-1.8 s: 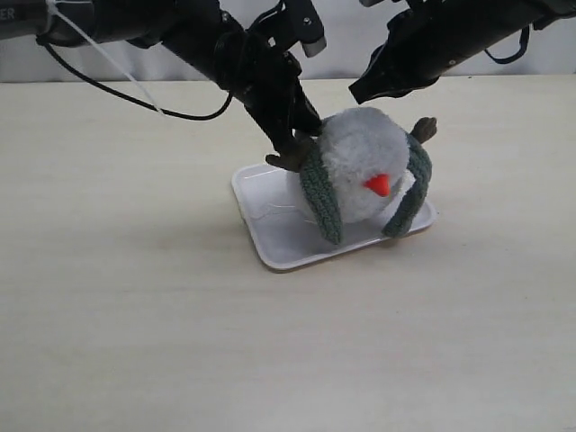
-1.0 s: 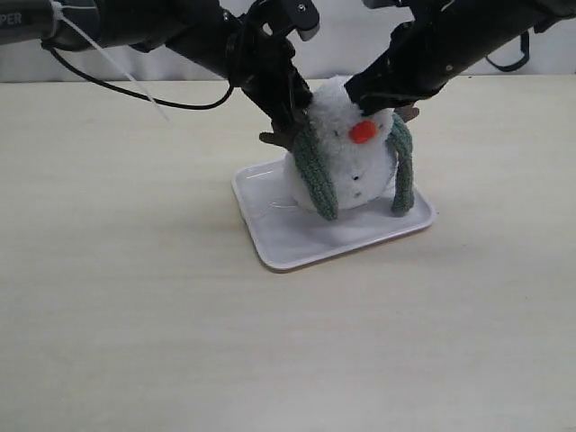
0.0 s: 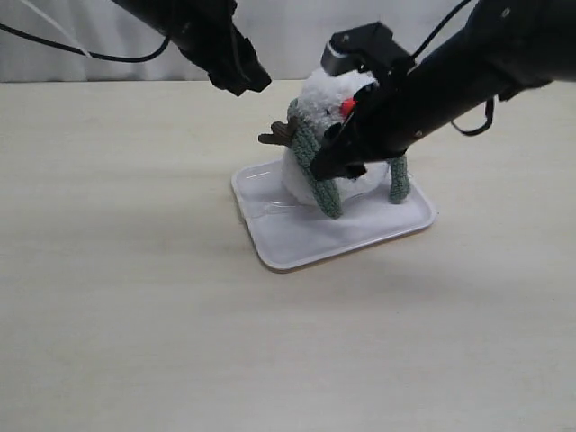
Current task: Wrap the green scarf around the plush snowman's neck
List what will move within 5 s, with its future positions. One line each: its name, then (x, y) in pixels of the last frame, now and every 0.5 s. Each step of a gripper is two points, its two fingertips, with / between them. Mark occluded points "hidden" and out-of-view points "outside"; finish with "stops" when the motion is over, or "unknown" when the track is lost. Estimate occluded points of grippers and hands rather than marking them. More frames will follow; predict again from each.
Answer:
white plush snowman: (335, 138) (335, 135) (336, 136) (339, 139) (345, 144) (351, 153) (344, 143) (337, 133) stops
green scarf: (347, 156) (347, 155) (348, 155) (352, 159) (359, 168) (368, 182) (358, 169) (347, 157) (347, 157) (345, 157) (344, 159)
robot's left gripper: (250, 54)/(270, 89) (246, 98)/(264, 129) (259, 95)/(276, 126) (282, 112)/(295, 145) (280, 120)/(293, 153) (279, 119)/(293, 151) (279, 118)/(293, 150) (279, 118)/(293, 150) (279, 118)/(293, 150) (279, 118)/(293, 150) (282, 116)/(298, 147)
robot's right gripper: (308, 175)/(337, 157) (296, 195)/(327, 170) (313, 197)/(316, 195) (350, 199)/(353, 196) (346, 223)/(348, 220) (361, 237)/(365, 230) (378, 228)/(411, 179) (407, 176)/(448, 155) (392, 189)/(427, 170) (389, 180)/(392, 178) (333, 218)/(351, 207)

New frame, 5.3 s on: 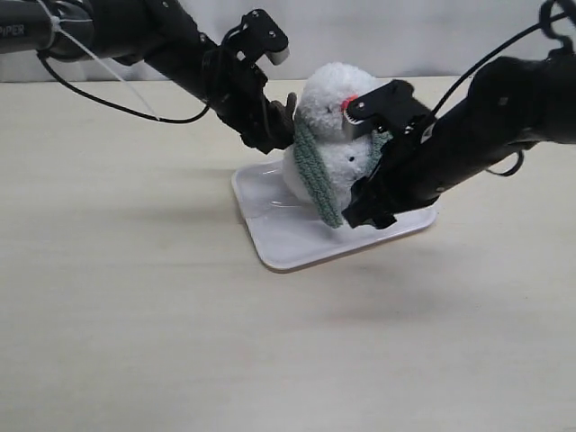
robot's left gripper: (276, 117)/(293, 147) (264, 62)/(265, 63) outside outside outside outside outside outside outside outside outside
robot's right gripper: (344, 224)/(379, 200) (415, 117)/(439, 107) (544, 2)/(550, 0) outside outside outside stops

